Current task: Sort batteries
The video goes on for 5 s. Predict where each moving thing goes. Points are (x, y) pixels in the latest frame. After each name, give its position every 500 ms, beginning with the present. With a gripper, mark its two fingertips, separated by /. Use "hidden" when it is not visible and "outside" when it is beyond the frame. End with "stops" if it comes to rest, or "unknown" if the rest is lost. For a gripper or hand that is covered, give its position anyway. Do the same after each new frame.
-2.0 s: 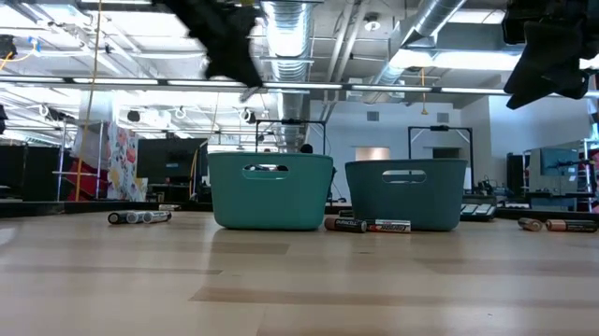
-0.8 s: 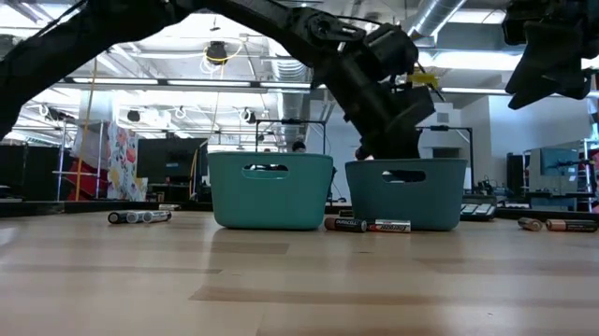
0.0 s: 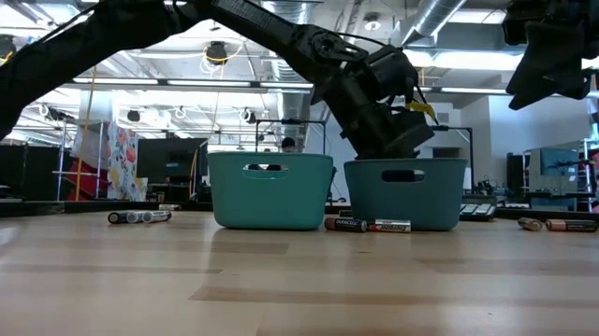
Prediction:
robot's left gripper: (411, 207)/(418, 206) (407, 158)/(416, 154) (355, 102)/(362, 98) (305, 108)/(310, 105) (233, 111)/(241, 104) (230, 113)/(237, 106) (243, 99)/(249, 93) (243, 98)/(250, 90) (244, 92)/(251, 82) (244, 86)/(251, 74) (237, 92)/(243, 82)
robot's right gripper: (509, 93)/(512, 108) (509, 93)/(512, 108) (508, 92)/(511, 107) (489, 101)/(497, 113) (524, 142)/(533, 151) outside outside outside outside outside outside

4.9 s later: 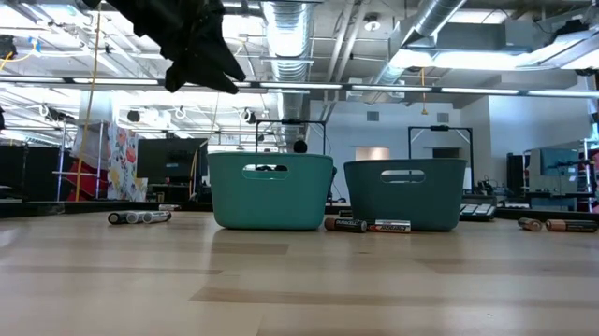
silver battery: hidden hidden (503, 75) (389, 77) hidden hidden hidden hidden hidden hidden hidden
robot's left gripper: (238, 91)/(245, 80) (231, 99)/(236, 90) (234, 82)/(235, 74) (210, 52)/(209, 40) (196, 54)/(193, 40) stops
robot's right gripper: outside outside (476, 56)/(479, 63) (388, 104)/(392, 106) (385, 200)/(388, 200) (380, 209)/(387, 211) (376, 178)/(387, 182) (439, 112)/(451, 117) (540, 181)/(556, 183) (555, 199)/(563, 199) (582, 225)/(581, 223)

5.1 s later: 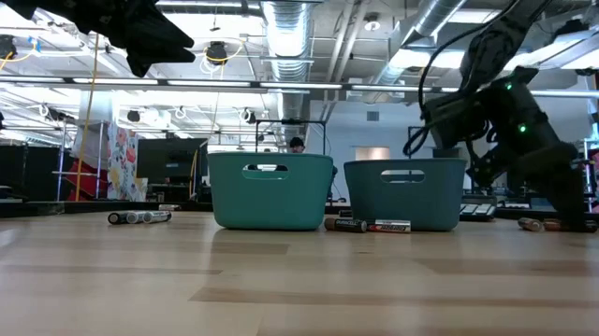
black and copper battery: (570, 226) (572, 219) (580, 185) (515, 113) (376, 92) hidden hidden hidden hidden hidden hidden
robot's left gripper: (195, 58)/(194, 45) (195, 59)/(195, 47) (195, 59)/(195, 47) (195, 59)/(194, 47) (196, 58)/(194, 47) (195, 59)/(194, 49) (186, 77)/(185, 67) (185, 79)/(183, 69) (185, 78)/(184, 68) (179, 87)/(178, 78) (175, 93)/(174, 84)
robot's right gripper: (584, 231)/(583, 229) (591, 240)/(589, 239) (581, 189)/(582, 189) (515, 118)/(517, 121) (371, 95)/(372, 97) (291, 142)/(292, 143) (287, 216)/(288, 216) (286, 220)/(290, 219) (282, 184)/(288, 186) (316, 78)/(321, 84) (419, 77)/(423, 86)

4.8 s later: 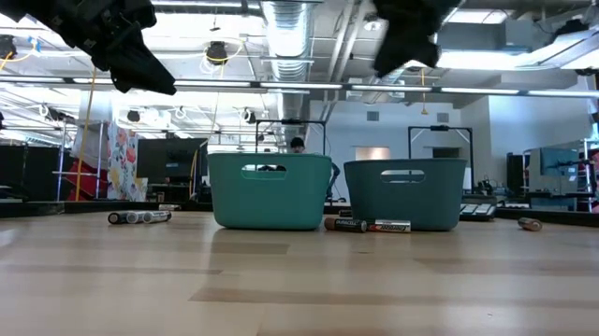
black battery: (121, 217) (121, 217) (121, 217) (119, 217) (116, 217) (114, 217) (120, 191) (132, 147) hidden hidden hidden
robot's left gripper: (175, 92)/(174, 83) (170, 105)/(176, 96) (161, 125)/(174, 120) (114, 186)/(134, 186) (97, 212)/(118, 214) (96, 224)/(116, 226) (104, 224)/(109, 225) (130, 151)/(136, 150) (223, 91)/(227, 89) (275, 156)/(281, 154) (268, 208)/(274, 208)
robot's right gripper: (373, 69)/(378, 77) (466, 78)/(469, 89) (506, 95)/(507, 104) (524, 97)/(525, 105) stops

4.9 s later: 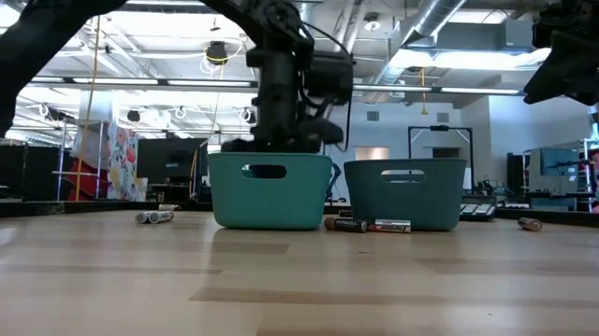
silver battery: (146, 217) (146, 217) (146, 217) (146, 217) (146, 217) (146, 217) (145, 217) (138, 217) (125, 212) (137, 189) (216, 139)
robot's left gripper: (268, 205)/(274, 205) (275, 206)/(281, 206) (272, 205)/(284, 204) (282, 142)/(294, 138) (222, 80)/(234, 78) (150, 173)/(168, 171) (137, 217)/(156, 213) (122, 220)/(141, 218) (108, 232)/(121, 232) (117, 209)/(123, 208) (199, 129)/(203, 128)
robot's right gripper: (526, 93)/(527, 103) (527, 94)/(528, 103) (527, 94)/(528, 103) (527, 94)/(528, 103) (527, 94)/(528, 104) (527, 94)/(528, 104) (527, 94)/(528, 104) (527, 94)/(528, 104) (528, 104)/(529, 113) stops

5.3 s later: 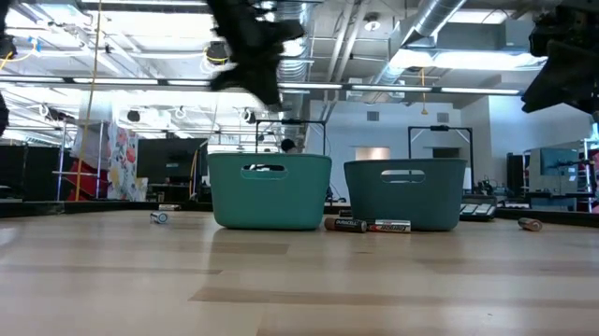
silver battery: (274, 105) (373, 139) hidden hidden hidden hidden hidden hidden hidden hidden hidden
robot's left gripper: (278, 113)/(282, 111) (384, 137)/(388, 134) (387, 200)/(391, 198) (380, 206)/(389, 202) (384, 177)/(393, 172) (389, 149)/(400, 142) (394, 146)/(415, 133) (402, 141)/(425, 127) (392, 146)/(428, 126) (307, 109)/(337, 109) (194, 148)/(227, 152)

